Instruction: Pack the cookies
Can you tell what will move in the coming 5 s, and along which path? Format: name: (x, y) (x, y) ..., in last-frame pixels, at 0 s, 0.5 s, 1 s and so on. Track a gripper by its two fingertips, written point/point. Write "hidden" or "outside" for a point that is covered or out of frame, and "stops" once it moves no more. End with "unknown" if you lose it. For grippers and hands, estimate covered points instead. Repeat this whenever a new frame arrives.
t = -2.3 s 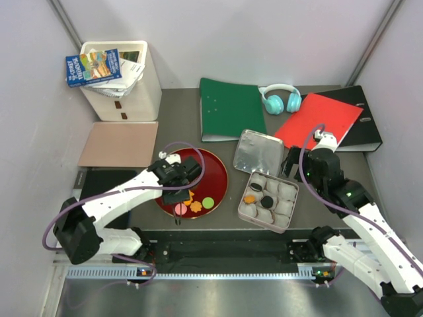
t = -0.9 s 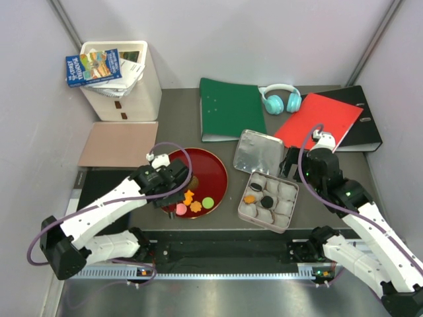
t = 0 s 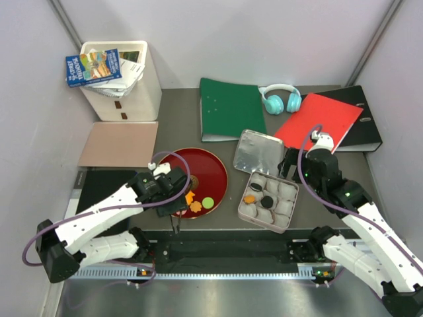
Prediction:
metal tongs: (174, 207) (175, 202) (176, 195) (178, 192) (181, 191) (181, 189) (200, 174) (241, 173) (258, 179) (268, 187) (270, 190)
round orange cookie: hidden hidden hidden hidden hidden hidden hidden (255, 158) (274, 169) (286, 179) (286, 183)
robot's left gripper: (170, 213)/(183, 208) (171, 217)/(180, 214) (177, 200)/(185, 198) (174, 200)/(189, 197) (176, 202)/(190, 200) (179, 201)/(187, 199) (193, 176)/(201, 176) (241, 173)/(249, 175) (256, 179)/(264, 182) (264, 185)/(271, 190) (265, 188)/(272, 192)
robot's right gripper: (279, 165)/(304, 168) (279, 165)/(304, 169) (279, 165)/(303, 168) (279, 166)/(303, 169) (279, 166)/(303, 169) (279, 166)/(303, 169) (283, 161)/(308, 165) (293, 153)/(319, 159) (297, 156)/(324, 162) stops

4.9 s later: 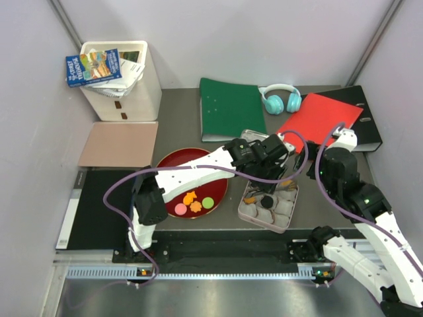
metal tongs: (270, 190) (269, 188) (231, 177) (164, 160) (137, 153) (114, 157) (111, 160) stops
round orange cookie: (286, 183) (286, 189) (286, 193) stops
robot's left gripper: (265, 188)/(272, 193) (263, 186)/(274, 193) (244, 182)/(249, 185) (160, 159)/(167, 158) (132, 162)/(137, 159) (107, 164)/(119, 154) (111, 157)/(128, 142) (180, 142)/(202, 136) (224, 147)/(243, 149) (226, 149)/(237, 151) (232, 151)/(237, 152)
robot's right gripper: (297, 157)/(324, 163) (297, 157)/(324, 163) (297, 157)/(323, 163) (290, 157)/(316, 162) (285, 164)/(310, 168) (285, 164)/(309, 169) (280, 165)/(305, 168) (275, 164)/(300, 166) (278, 162)/(302, 166) stops

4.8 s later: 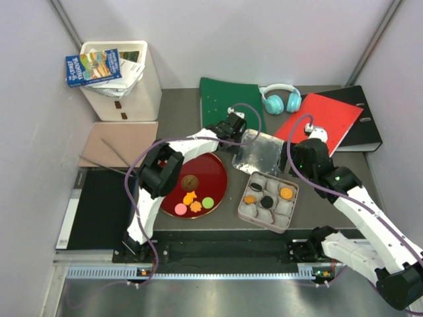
pink tin lid with rabbit picture: (258, 154) (261, 153) (263, 141) (261, 116) (256, 109) (254, 112) (255, 112) (253, 109) (257, 132) (244, 141) (242, 141)
robot's left gripper: (231, 150)/(236, 151) (238, 154)/(238, 154) (236, 146)/(236, 146) (238, 117)/(238, 117) (225, 115)/(225, 115) (226, 120)/(226, 120) (210, 121)/(221, 113) (190, 129)/(205, 115) (207, 122)/(215, 106) (221, 126)/(230, 113) (225, 135)/(228, 130)
robot's right gripper: (279, 162)/(304, 166) (279, 162)/(304, 166) (280, 156)/(305, 160) (284, 144)/(308, 152) (280, 117)/(296, 128) (267, 113)/(274, 118) (269, 112)/(270, 113) (262, 113)/(263, 112) (262, 135)/(263, 134) (244, 147)/(245, 146) (243, 147)/(243, 146)

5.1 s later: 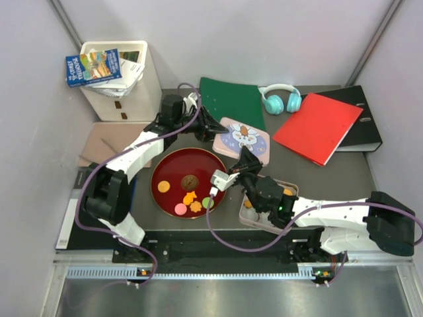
pink tin lid with rabbit picture: (241, 141) (242, 139) (239, 115) (237, 128) (240, 166) (248, 180) (254, 191) (255, 199) (256, 193) (261, 192) (263, 193)
robot's left gripper: (226, 134)/(228, 131) (229, 130)/(230, 128) (228, 101)/(228, 100) (226, 107)/(226, 105) (234, 148)/(235, 148) (241, 168)/(241, 167) (248, 178)/(249, 178) (246, 183)/(247, 183) (247, 180)/(247, 179) (252, 176)/(252, 175) (251, 184)/(256, 179)
robot's right gripper: (242, 147)/(243, 146) (239, 155)/(249, 140) (246, 161)/(270, 143) (295, 137)/(321, 143) (280, 131)/(290, 146) (287, 139)/(293, 157) (288, 144)/(294, 162) (289, 146)/(296, 163) stops

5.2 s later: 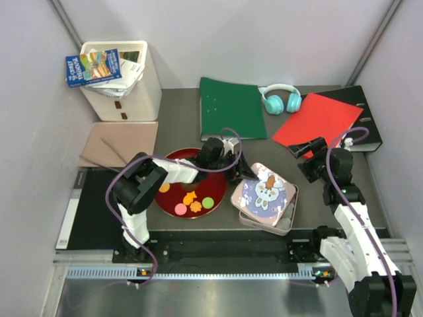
robot's left gripper: (250, 183)/(257, 178) (232, 184)/(248, 181) (226, 184)/(241, 183) (236, 193)/(249, 194) (241, 200)/(251, 202) (240, 201)/(251, 205) (241, 200)/(253, 205) (239, 198)/(253, 204) (238, 197)/(252, 202) (232, 190)/(248, 195) (220, 170)/(227, 173)
robot's right gripper: (290, 147)/(299, 163) (291, 146)/(301, 163) (299, 153)/(314, 169) (299, 163)/(315, 179) (299, 165)/(315, 181) (293, 172)/(309, 188) (282, 184)/(298, 198) (284, 189)/(296, 200) (287, 193)/(294, 200) (284, 182)/(299, 198) (297, 159)/(298, 160)

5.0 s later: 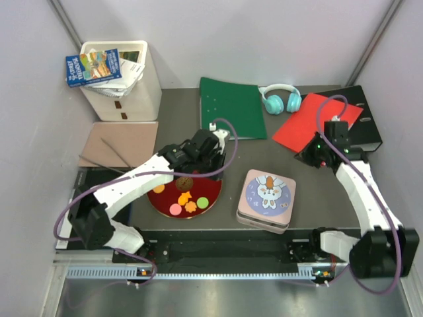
robot's left gripper: (220, 176)/(223, 177) (219, 211)/(219, 211) (237, 218)/(237, 218) (239, 219)/(239, 219) (239, 220)/(239, 220) (235, 218)/(235, 218) (217, 216)/(219, 217) (222, 182)/(229, 184) (241, 183)/(246, 185) (248, 206)/(251, 208) (244, 204)/(250, 208)
robot's right gripper: (296, 157)/(296, 157) (286, 150)/(286, 150) (279, 158)/(280, 158) (272, 175)/(273, 176) (270, 177)/(271, 177) (270, 176)/(271, 176) (268, 148)/(270, 149) (260, 188)/(260, 188) (257, 192)/(257, 192) (257, 191)/(257, 192) (259, 186)/(259, 186)

